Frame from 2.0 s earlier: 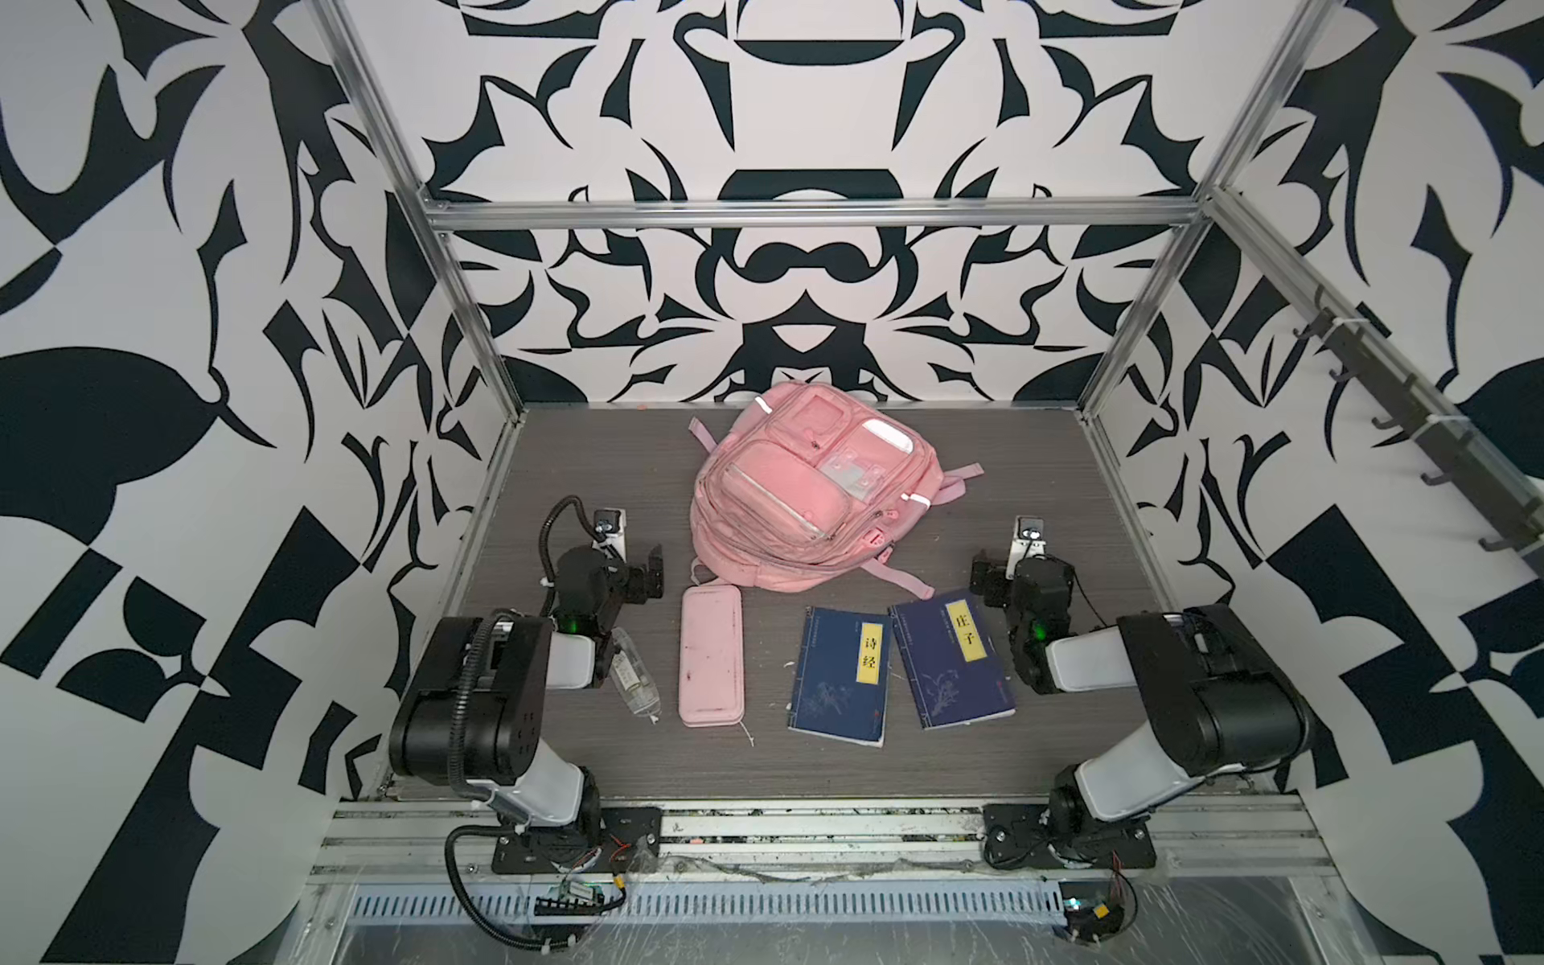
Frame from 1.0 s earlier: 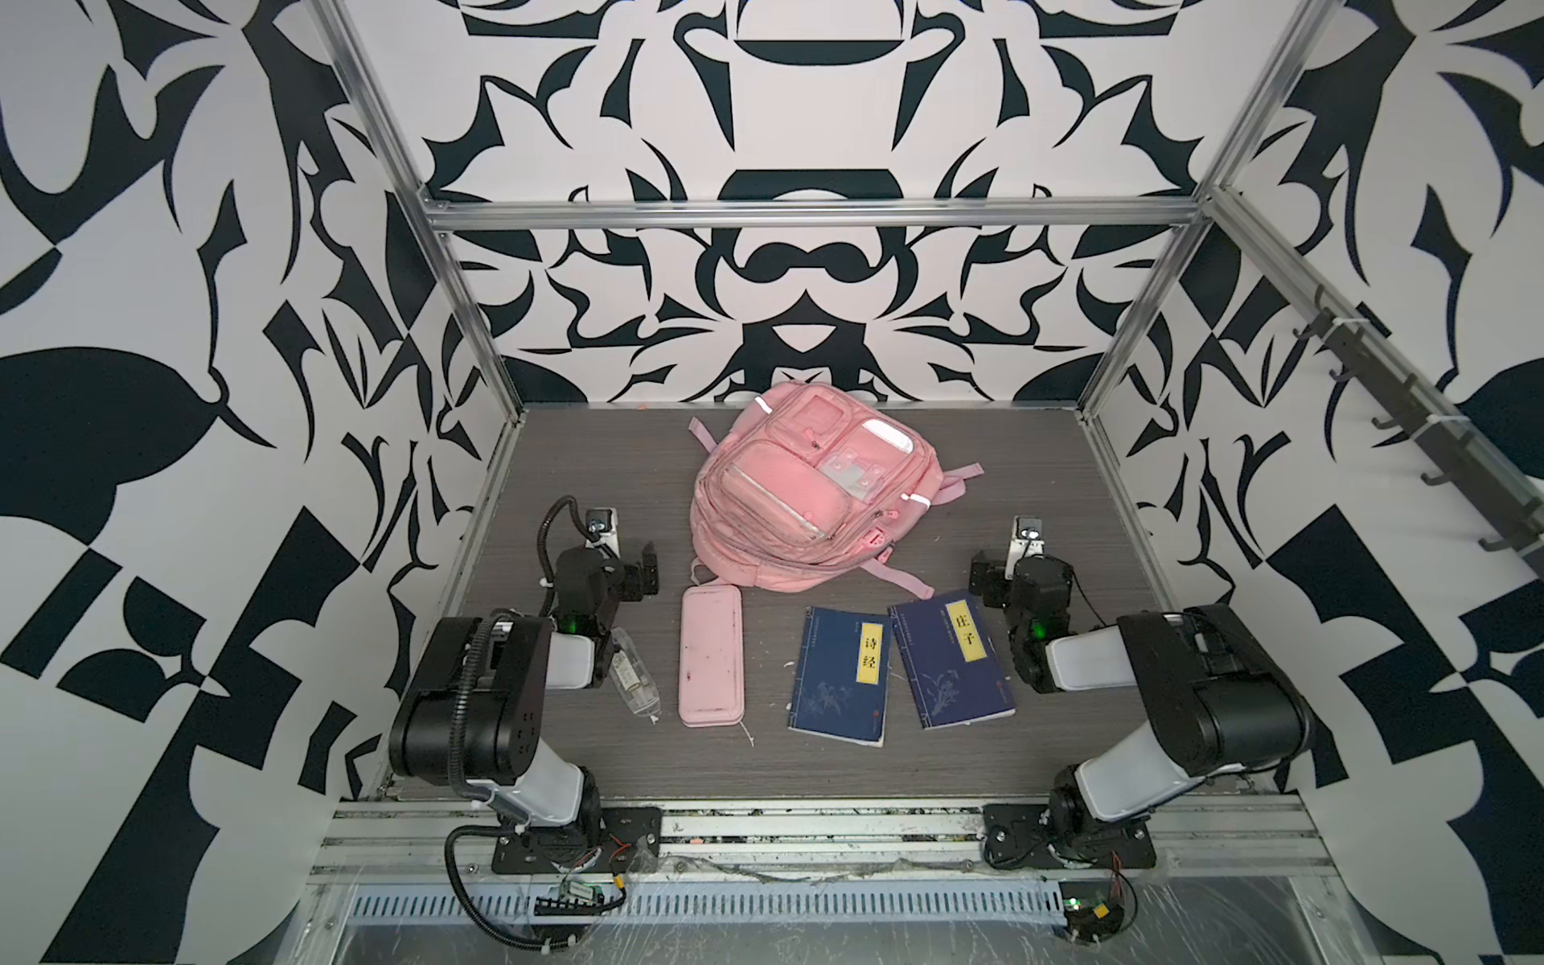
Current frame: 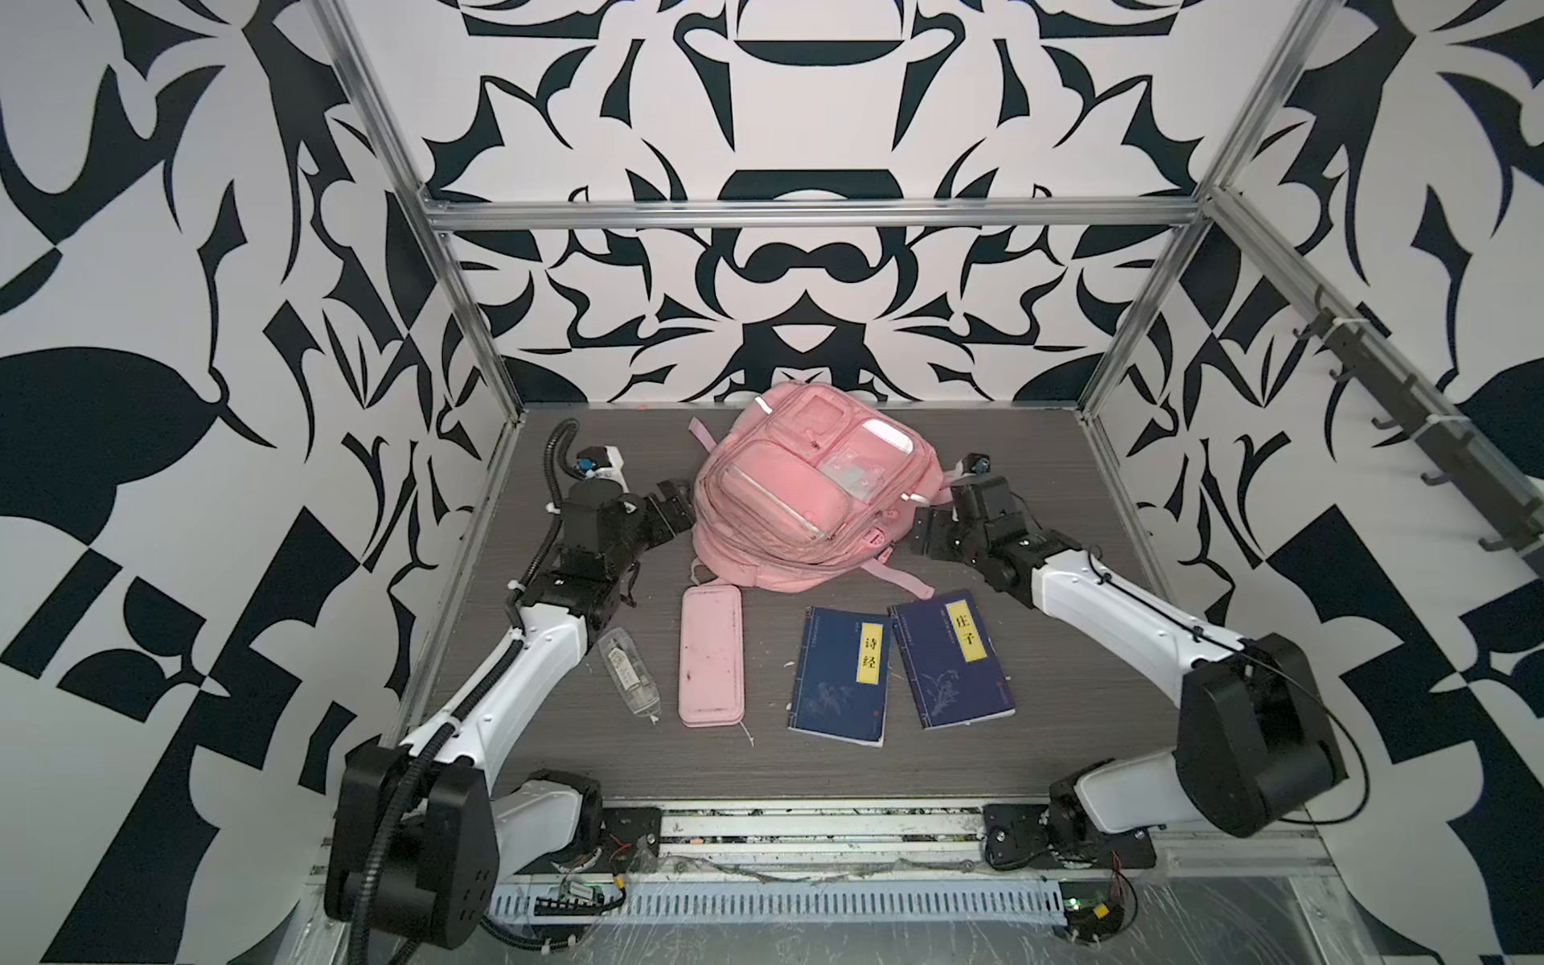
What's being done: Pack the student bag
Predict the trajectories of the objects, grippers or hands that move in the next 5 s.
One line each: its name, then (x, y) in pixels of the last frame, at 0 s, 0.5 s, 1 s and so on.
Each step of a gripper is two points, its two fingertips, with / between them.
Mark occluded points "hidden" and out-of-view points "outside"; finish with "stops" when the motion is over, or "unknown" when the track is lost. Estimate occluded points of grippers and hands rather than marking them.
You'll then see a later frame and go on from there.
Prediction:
robot's left gripper: (643, 507)/(692, 485) (741, 534)/(774, 507) (766, 539)/(794, 512) (787, 540)/(805, 520) (797, 519)/(799, 517) (794, 508)/(796, 506) (789, 506)/(790, 505) (782, 505)/(784, 503) stops
robot's right gripper: (915, 525)/(972, 532) (851, 547)/(885, 548) (847, 548)/(881, 548) (863, 552)/(890, 552) (886, 557)/(914, 557) (891, 556)/(913, 556) (881, 553)/(903, 552) (876, 547)/(892, 545) (879, 545)/(881, 545) (871, 553)/(873, 552) (810, 572)/(812, 571)

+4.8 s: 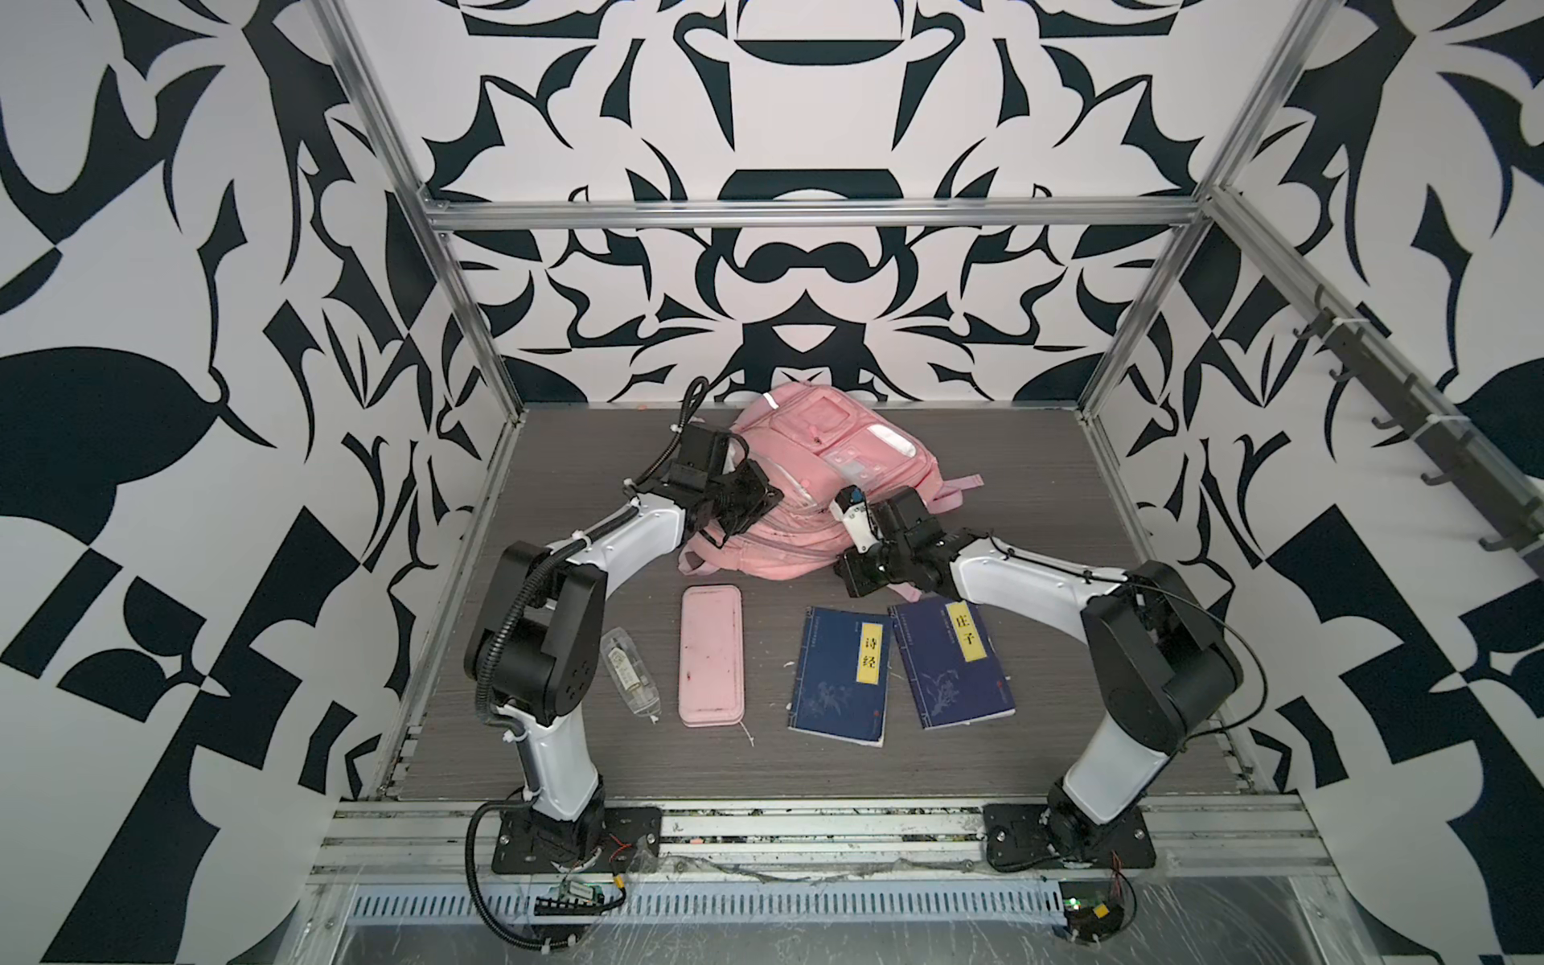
pink backpack: (815, 482) (818, 485) (827, 492) (841, 498) (850, 502) (852, 502) (841, 501) (813, 499) (785, 497) stops
robot's left gripper: (777, 495)/(779, 493) (777, 494)/(779, 493) (739, 485)/(757, 470) (761, 487)/(780, 477) (768, 493)/(789, 487) (774, 504)/(792, 499) (780, 503)/(783, 501) (776, 487)/(778, 484) (726, 489)/(729, 487) (720, 482)/(722, 479) (725, 494)/(727, 491)
robot's right gripper: (834, 570)/(836, 570) (783, 581)/(785, 580) (833, 578)/(835, 578) (903, 578)/(905, 578) (903, 588)/(906, 588) (895, 596)/(897, 596) (871, 616)/(873, 616) (799, 600)/(802, 600) (783, 590)/(786, 590) (788, 577)/(791, 577) (745, 592)/(747, 591)

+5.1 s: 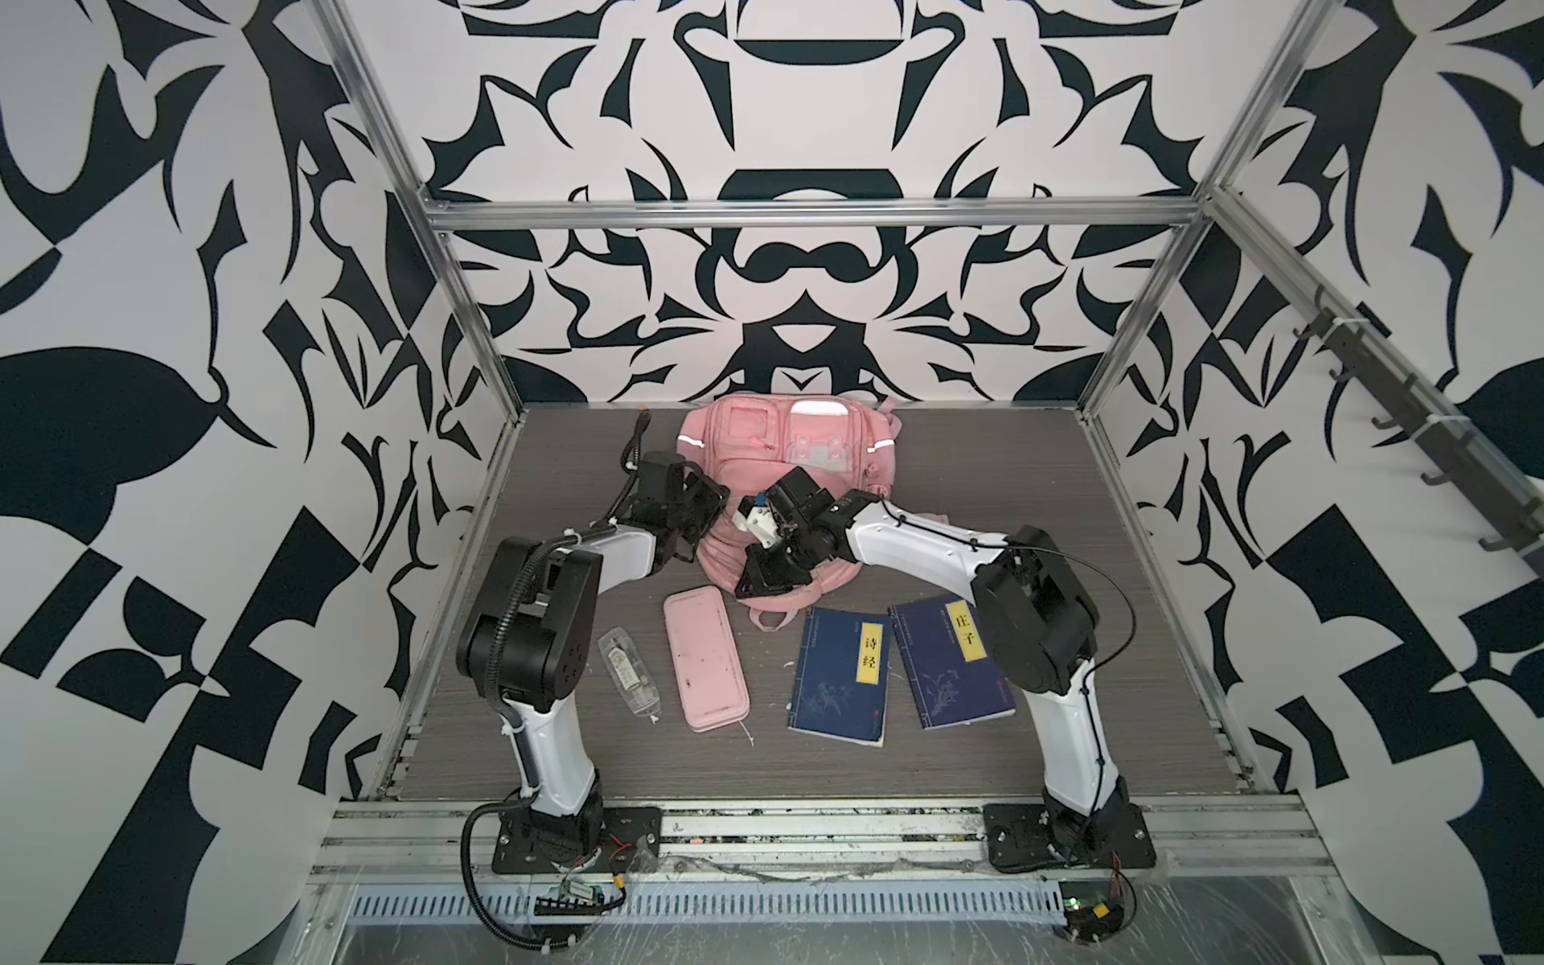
pink backpack: (782, 495) (790, 496) (806, 497) (827, 497) (832, 499) (837, 502) (841, 505) (847, 508) (849, 509) (841, 509) (805, 501)
robot's left gripper: (726, 493)/(728, 490) (731, 493)/(733, 490) (735, 459)/(759, 439) (766, 503)/(790, 491) (782, 507)/(783, 506) (784, 502)/(786, 500) (739, 494)/(758, 480) (745, 488)/(763, 476) (742, 501)/(760, 490) (755, 491)/(756, 490) (716, 499)/(716, 498)
robot's right gripper: (734, 596)/(736, 595) (731, 587)/(733, 587) (815, 582)/(817, 582) (844, 591)/(847, 591) (827, 615)/(829, 615) (785, 610)/(787, 609) (793, 609)/(795, 609) (831, 612)/(833, 612) (835, 613)/(836, 612) (833, 612)/(835, 611) (796, 608)/(798, 607)

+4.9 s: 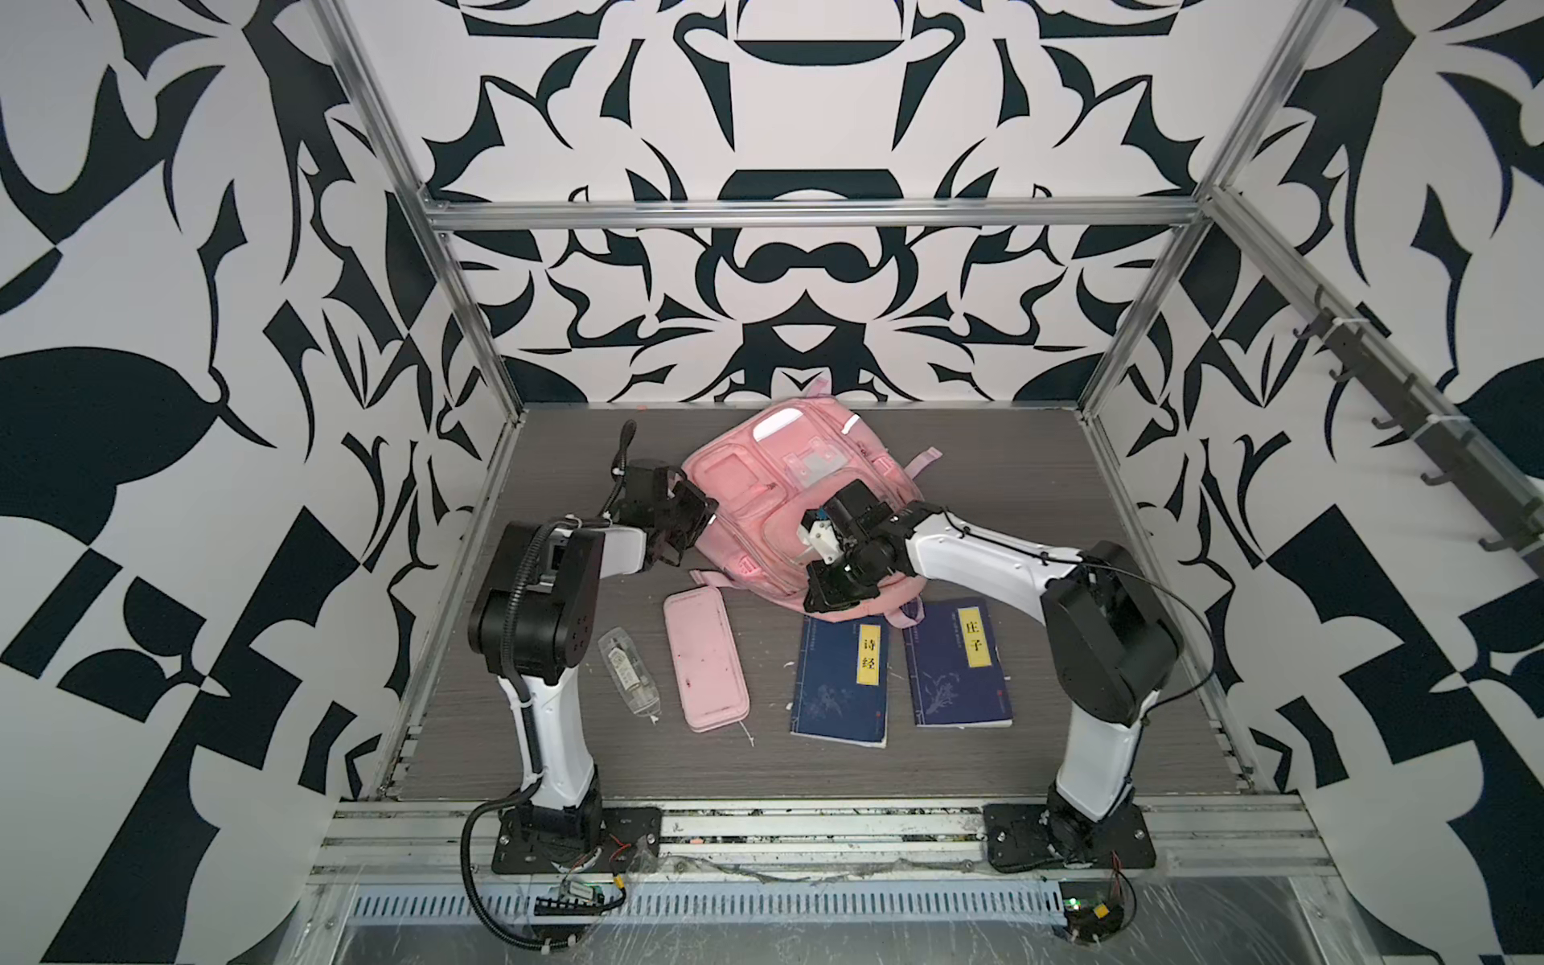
robot's left gripper: (716, 504)/(716, 503) (716, 486)/(716, 485) (716, 481)/(716, 480) (713, 483)/(714, 482) (713, 488)/(713, 486) (710, 488)/(710, 487) (698, 494)/(698, 493) (695, 496)/(695, 495) (691, 497)/(692, 496) (682, 496)/(696, 463) (681, 497)/(713, 463)
robot's right gripper: (805, 608)/(807, 608) (765, 615)/(767, 614) (740, 596)/(742, 596) (774, 565)/(776, 565) (748, 578)/(749, 578) (722, 566)/(724, 566) (719, 551)/(721, 552) (722, 560)/(735, 560) (773, 580)/(798, 576) (849, 589)/(875, 587) (894, 574)/(939, 581)

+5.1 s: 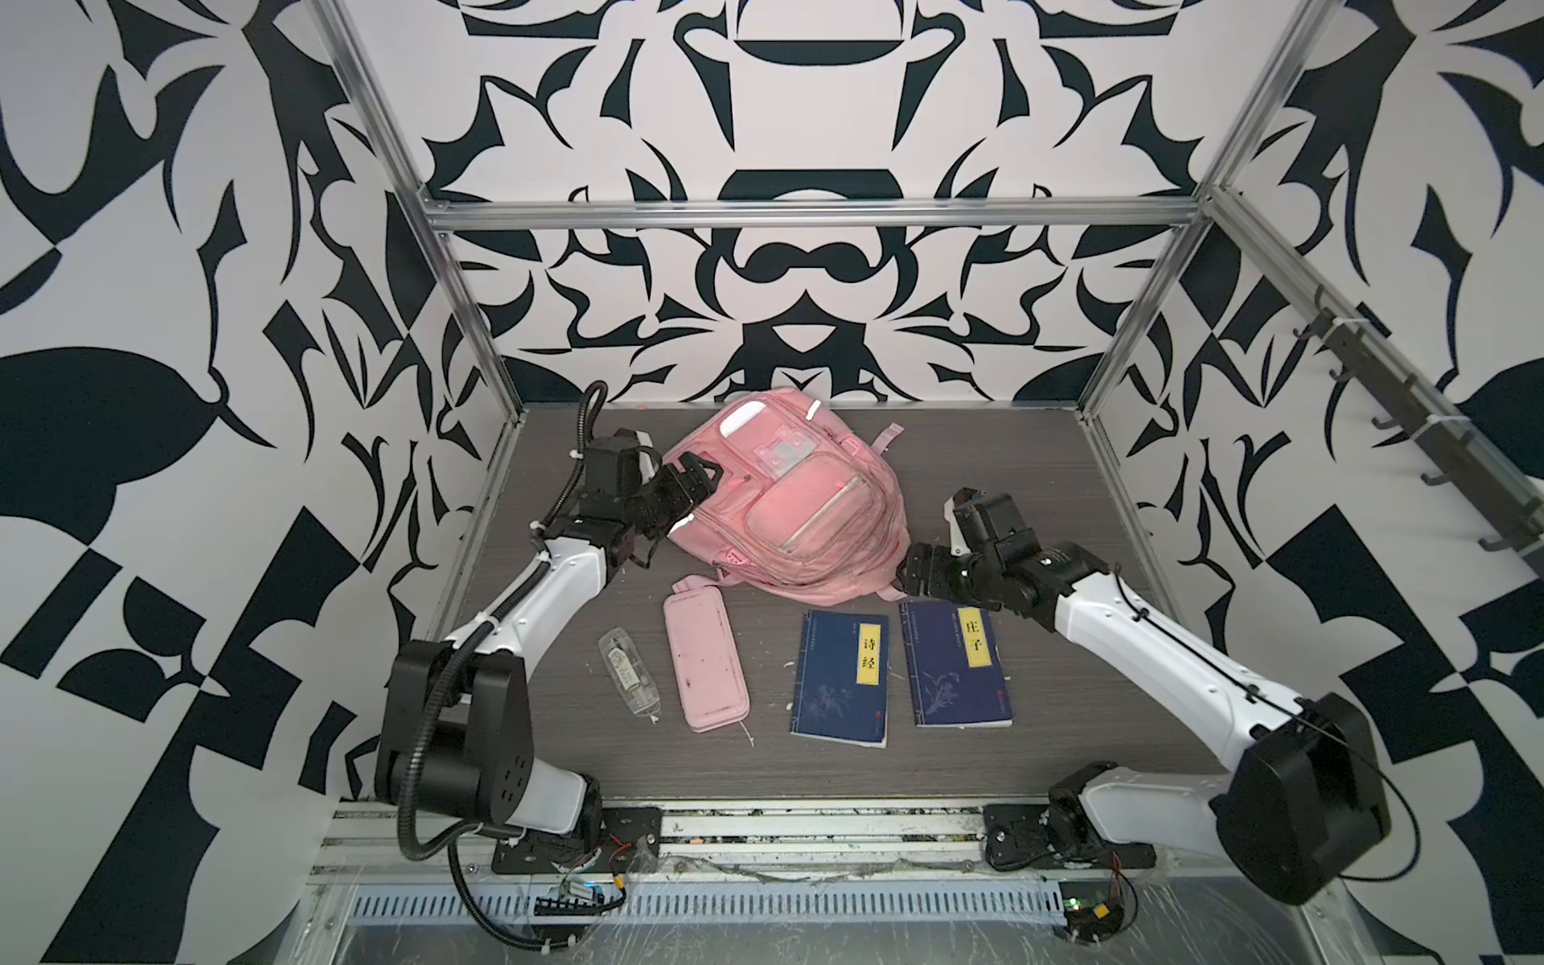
blue book with yellow label: (839, 678) (839, 678) (839, 678) (839, 678) (840, 678) (843, 678) (846, 678) (850, 676) (854, 673) (854, 668) (847, 620)
robot's left gripper: (686, 502)/(722, 471) (720, 577)/(766, 559) (771, 639)/(820, 630) (782, 673)/(823, 665) (797, 674)/(831, 667) (800, 674)/(834, 668) (804, 679)/(828, 675) (808, 680)/(823, 678) (829, 674)/(843, 672) (832, 670)/(836, 670) (822, 622)/(825, 622)
robot's right gripper: (900, 572)/(953, 583) (908, 602)/(961, 614) (866, 641)/(913, 647) (863, 668)/(897, 674) (875, 674)/(890, 677) (884, 675)/(889, 676) (885, 675)/(890, 676) (885, 674)/(891, 675) (880, 673)/(886, 674) (874, 670)/(890, 672) (878, 610)/(919, 617)

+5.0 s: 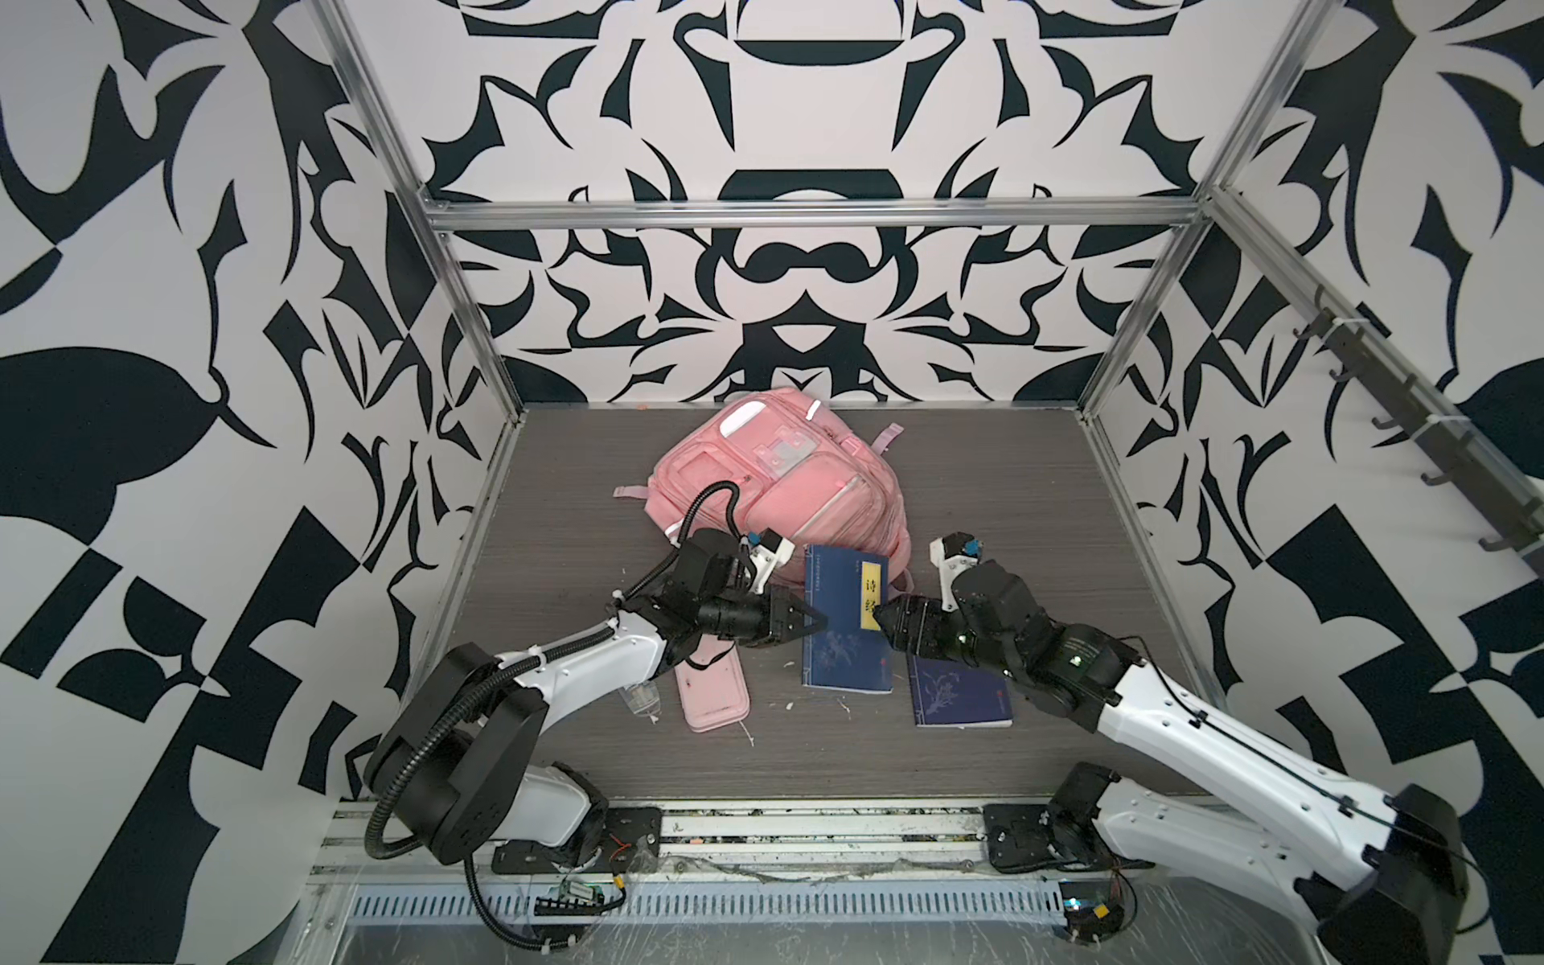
blue book with yellow label: (847, 620) (862, 605) (865, 601) (858, 603) (852, 605) (848, 606) (845, 606) (873, 596) (917, 588) (932, 586) (932, 586)
robot's left gripper: (822, 622)/(825, 622) (836, 609)/(837, 607) (838, 604)/(839, 602) (830, 604)/(831, 602) (825, 610)/(826, 608) (819, 613)/(821, 612) (817, 614)/(819, 613) (792, 582)/(816, 579) (779, 562)/(810, 569) (785, 555)/(814, 572) (788, 551)/(812, 568)
robot's right gripper: (878, 610)/(919, 617) (884, 607)/(915, 621) (867, 601)/(888, 613) (865, 607)/(889, 621) (858, 607)/(871, 619) (863, 610)/(868, 615) (865, 615)/(866, 616) (887, 600)/(889, 601) (932, 592)/(935, 593) (946, 592)/(949, 593) (944, 592)/(947, 594)

